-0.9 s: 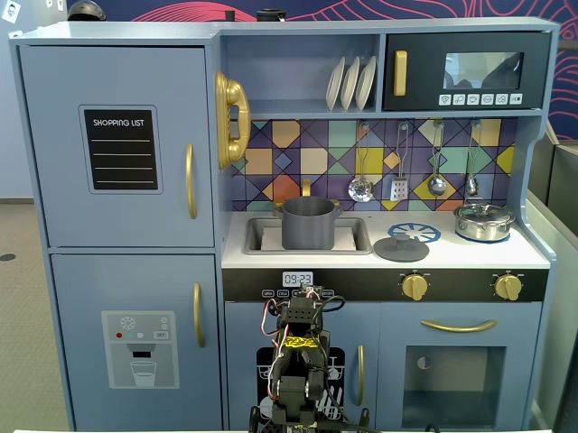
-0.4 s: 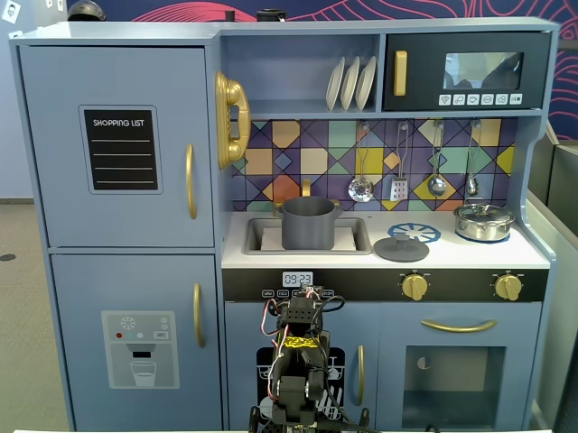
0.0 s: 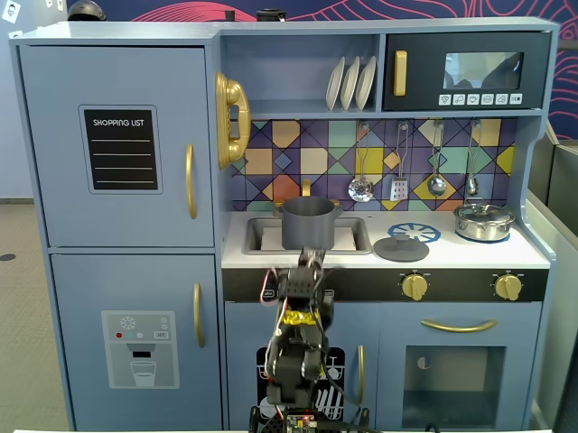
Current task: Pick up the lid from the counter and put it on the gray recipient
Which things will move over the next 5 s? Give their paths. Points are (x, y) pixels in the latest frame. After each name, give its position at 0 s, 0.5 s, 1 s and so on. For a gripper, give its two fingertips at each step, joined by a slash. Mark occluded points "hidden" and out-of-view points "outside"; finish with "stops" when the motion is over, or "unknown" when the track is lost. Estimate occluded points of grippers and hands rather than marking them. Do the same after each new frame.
gray pot lid: (401, 248) (401, 248) (401, 248) (401, 248) (404, 247) (406, 246) (378, 209) (340, 190) (319, 198) (312, 202) (311, 203)
black robot gripper: (322, 305)/(313, 305) (372, 257)/(357, 258) (399, 240)/(379, 245) (413, 240)/(393, 242) (417, 241)/(401, 241) (412, 238)/(401, 239) (382, 200)/(372, 202) (341, 184)/(331, 185) (322, 193)/(312, 193) (316, 196)/(306, 196) (319, 198)/(300, 198)

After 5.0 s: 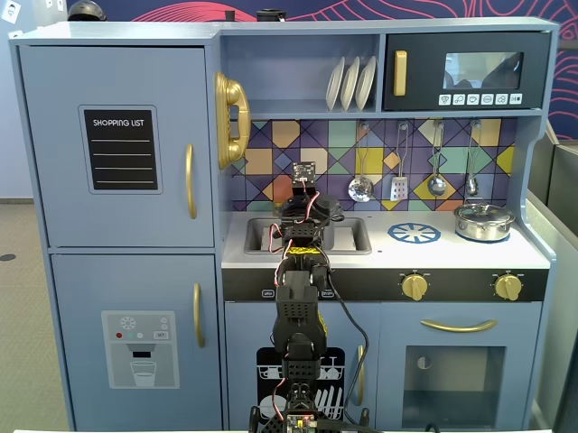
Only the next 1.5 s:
black robot gripper: (319, 198)/(300, 198) (316, 248)/(302, 248) (313, 298)/(304, 298) (311, 328)/(305, 328)

